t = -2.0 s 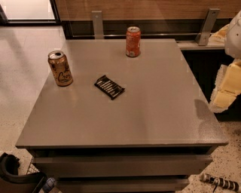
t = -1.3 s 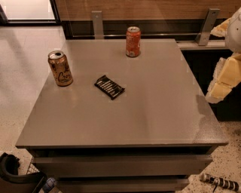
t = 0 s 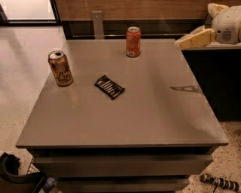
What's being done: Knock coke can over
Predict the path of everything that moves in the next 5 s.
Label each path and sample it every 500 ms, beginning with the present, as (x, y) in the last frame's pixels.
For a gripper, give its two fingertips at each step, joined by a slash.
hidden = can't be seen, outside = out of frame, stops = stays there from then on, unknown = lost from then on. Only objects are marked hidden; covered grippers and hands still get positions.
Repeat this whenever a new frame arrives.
robot gripper: (177, 45)/(209, 6) (175, 44)/(208, 6) (164, 44)/(194, 12) (147, 44)/(172, 19) (138, 46)/(163, 24) (132, 48)/(156, 26) (128, 49)/(150, 26) (127, 49)/(147, 29) (128, 44)/(137, 34) stops

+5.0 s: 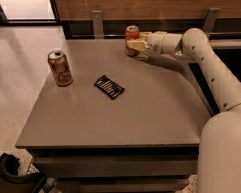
red coke can: (132, 41) (132, 38) (134, 36) (137, 35) (141, 37) (144, 39) (144, 43) (142, 48) (139, 52) (137, 54) (137, 54)
robot gripper: (127, 43)/(135, 35) (127, 41)/(135, 32) (129, 39)/(136, 30) (132, 39)/(138, 30) (136, 41)/(141, 31) (138, 43)/(143, 34) (139, 48)/(143, 38) (137, 53)/(142, 44) (135, 58)/(140, 47) (133, 62)/(139, 49) (132, 64)/(140, 46)

